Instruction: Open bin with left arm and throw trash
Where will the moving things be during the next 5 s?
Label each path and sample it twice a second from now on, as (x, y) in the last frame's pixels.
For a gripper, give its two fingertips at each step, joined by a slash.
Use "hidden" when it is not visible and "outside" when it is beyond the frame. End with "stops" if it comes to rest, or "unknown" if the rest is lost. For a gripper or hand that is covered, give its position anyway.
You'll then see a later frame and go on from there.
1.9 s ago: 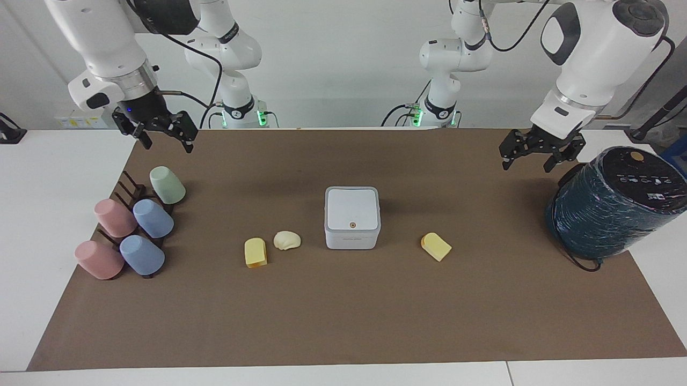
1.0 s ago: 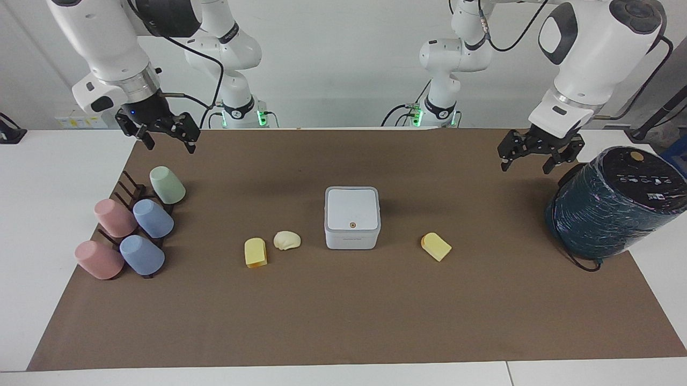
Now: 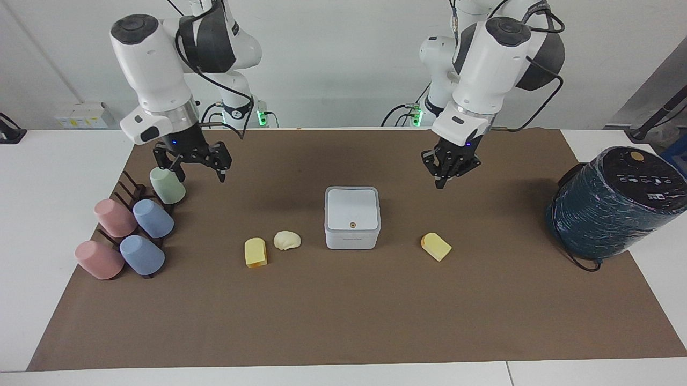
cream food scrap: (287, 240) (287, 240) (287, 240) (287, 240) (287, 240) (288, 240) (280, 231) (262, 221) (268, 218) (305, 219) (341, 218)
robot's left gripper: (439, 186)/(439, 186) (391, 204)/(392, 204) (376, 217)/(376, 217) (361, 228)/(362, 228) (352, 225)/(353, 225) (352, 223)/(352, 223) (351, 222)/(352, 223) (354, 218)/(354, 218) (396, 212)/(397, 212) (421, 223)/(433, 222) (428, 236)/(459, 234)
robot's right gripper: (185, 180)/(222, 180) (231, 222)/(264, 218) (252, 236)/(284, 231) (263, 241)/(292, 235) (269, 244)/(299, 236) (279, 245)/(298, 240) (278, 235)/(285, 233) (258, 224)/(262, 224) (263, 221)/(268, 220) (298, 222)/(302, 222) (340, 222)/(344, 222)

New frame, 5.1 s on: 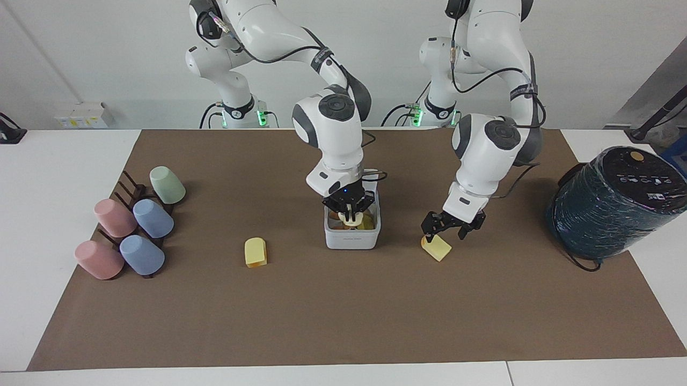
yellow food wedge: (436, 247) (436, 247) (436, 247) (435, 247) (432, 246) (413, 234) (376, 215) (362, 213) (364, 220) stops
yellow food chunk: (255, 252) (255, 252) (255, 252) (255, 252) (255, 252) (256, 252) (258, 250) (266, 241) (276, 231) (319, 220) (348, 213)
robot's left gripper: (429, 240)/(459, 237) (429, 249)/(457, 245) (427, 249)/(454, 246) (430, 251)/(445, 249) (436, 251)/(438, 251) (417, 236)/(420, 236) (368, 209)/(370, 209) (349, 206)/(369, 205) (362, 209)/(393, 206) (456, 210)/(491, 208) (506, 193)/(544, 193)
robot's right gripper: (347, 220)/(352, 220) (336, 218)/(361, 218) (296, 234)/(330, 234) (258, 258)/(291, 252) (240, 265)/(271, 258) (241, 260)/(271, 252) (254, 252)/(264, 249) (259, 240)/(261, 240) (274, 231)/(276, 230) (315, 220)/(318, 220) (347, 212)/(351, 212)

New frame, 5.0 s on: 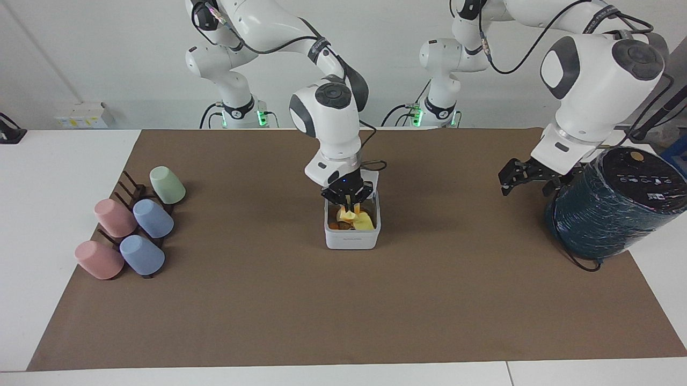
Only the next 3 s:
robot's right gripper: (347, 212)/(351, 212) (330, 215)/(359, 213) (272, 218)/(306, 216) (211, 197)/(246, 200) (161, 174)/(197, 180) (151, 162)/(187, 167) (161, 162)/(197, 166)

